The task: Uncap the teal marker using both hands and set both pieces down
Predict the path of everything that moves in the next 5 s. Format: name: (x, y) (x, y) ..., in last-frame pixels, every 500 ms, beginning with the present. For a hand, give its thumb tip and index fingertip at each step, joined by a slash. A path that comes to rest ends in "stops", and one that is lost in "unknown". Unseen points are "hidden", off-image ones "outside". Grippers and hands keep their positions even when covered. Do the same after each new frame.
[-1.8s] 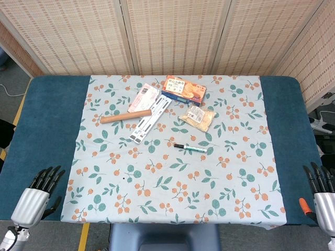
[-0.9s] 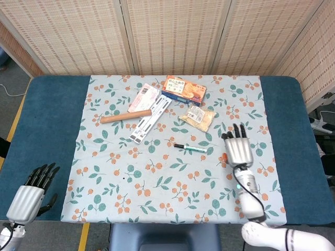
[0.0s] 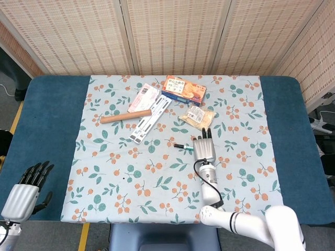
teal and white marker: (193, 149) (192, 151) (193, 152) (193, 153) (188, 155) (176, 164) (164, 170) (161, 170) (159, 169) (158, 170) (158, 172)
black marker cap: (179, 146) (178, 147) (179, 151) (180, 149) (174, 152) (162, 163) (150, 170) (147, 170) (146, 169) (145, 169) (144, 172)
left robot hand: (51, 192)/(53, 165) (51, 191)/(53, 165) (50, 191)/(52, 165) (50, 191)/(52, 164) (55, 191)/(58, 165) (73, 187)/(79, 162) (109, 179)/(114, 163) (124, 175)/(128, 161) (131, 174)/(134, 162) (137, 174)/(138, 164) (138, 173)/(139, 165)
right robot hand: (197, 151)/(195, 139) (193, 152)/(191, 142) (192, 153)/(190, 143) (193, 154)/(191, 146) (188, 156)/(185, 148) (176, 165)/(173, 156) (165, 171)/(161, 162) (162, 171)/(158, 162) (160, 170)/(157, 161) (160, 170)/(156, 161) (159, 172)/(155, 163)

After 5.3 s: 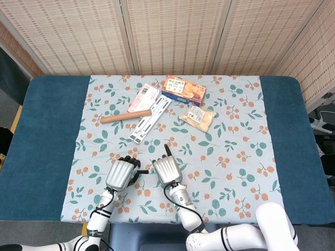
teal and white marker: (157, 172) (158, 170) (157, 170) (157, 171) (157, 172) (158, 172) (162, 170) (164, 169) (168, 169) (175, 167) (176, 168)
black marker cap: (143, 172) (144, 169) (143, 170) (143, 171) (142, 171) (142, 171) (143, 168) (144, 167) (143, 166) (138, 167) (138, 168)
left robot hand: (138, 173)/(139, 164) (137, 174)/(140, 161) (141, 176)/(144, 165) (142, 175)/(144, 166) (142, 174)/(143, 168) (142, 173)/(142, 167) (142, 170)/(142, 165) (142, 170)/(142, 165) (140, 169)/(140, 164) (136, 169)/(136, 164) (134, 172)/(137, 157)
right robot hand: (158, 173)/(154, 163) (159, 170)/(156, 161) (158, 171)/(155, 161) (158, 171)/(154, 162) (158, 172)/(153, 163) (158, 172)/(153, 163) (158, 171)/(154, 161) (160, 169)/(155, 161) (163, 169)/(159, 160) (169, 167)/(166, 158) (172, 168)/(169, 159)

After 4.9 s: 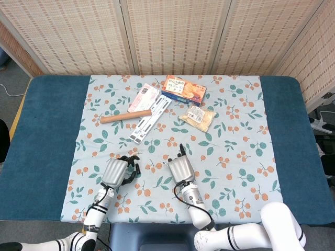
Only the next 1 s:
left robot hand: (135, 172)/(139, 159) (129, 171)/(132, 149) (66, 190)/(66, 164)
right robot hand: (172, 168)/(170, 160) (171, 167)/(168, 154) (247, 185)/(243, 154)

